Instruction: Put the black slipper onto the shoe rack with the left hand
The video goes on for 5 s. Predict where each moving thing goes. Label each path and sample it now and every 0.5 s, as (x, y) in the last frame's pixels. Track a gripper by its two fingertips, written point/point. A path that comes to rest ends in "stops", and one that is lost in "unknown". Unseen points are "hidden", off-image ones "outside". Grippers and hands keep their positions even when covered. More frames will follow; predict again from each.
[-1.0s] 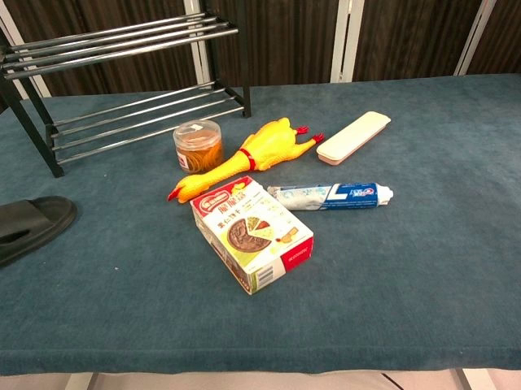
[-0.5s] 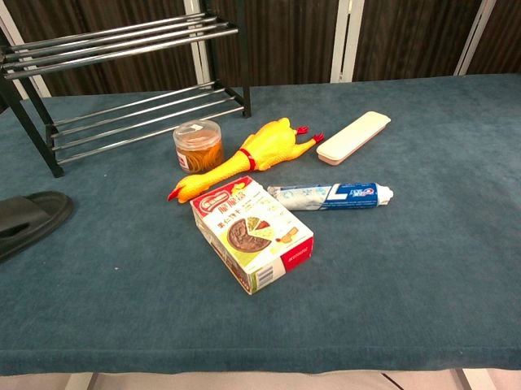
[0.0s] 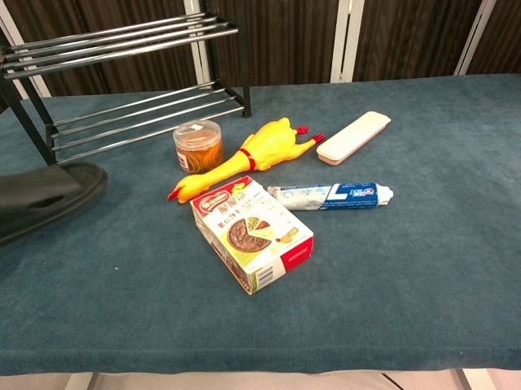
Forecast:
black slipper: (28, 205) (62, 153) (73, 115) (78, 54) (77, 17) (73, 11) (65, 8) (71, 9) (91, 15) (107, 33) (110, 37)
left gripper: outside (34, 156)/(36, 195) (61, 120)/(67, 149) (66, 60)/(82, 84) (75, 13)/(92, 36) (77, 2)/(94, 21) (75, 0)/(91, 9) (80, 0)/(96, 8) (92, 0)/(103, 15) (107, 0)/(82, 27) (139, 0)/(113, 25)

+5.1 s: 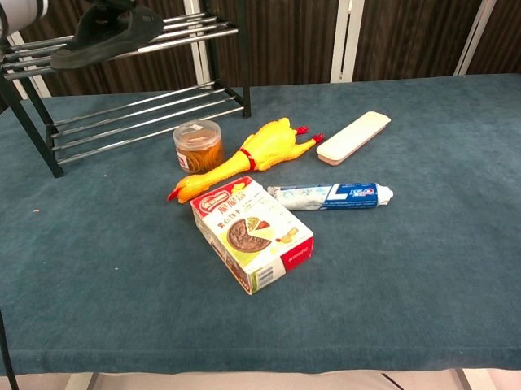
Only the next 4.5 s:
black slipper: (110, 37) (110, 37) (108, 36) (101, 36) (92, 35) (87, 34) (81, 33) (83, 32) (88, 32) (88, 32)
left gripper: (147, 0)/(122, 24) (181, 0)/(173, 18) (182, 2)/(170, 20) (157, 0)/(165, 29) (139, 0)/(154, 31) (126, 0)/(145, 26) (106, 0)/(126, 19) (111, 0)/(147, 19) (128, 8)/(156, 30) (54, 39)/(57, 115)

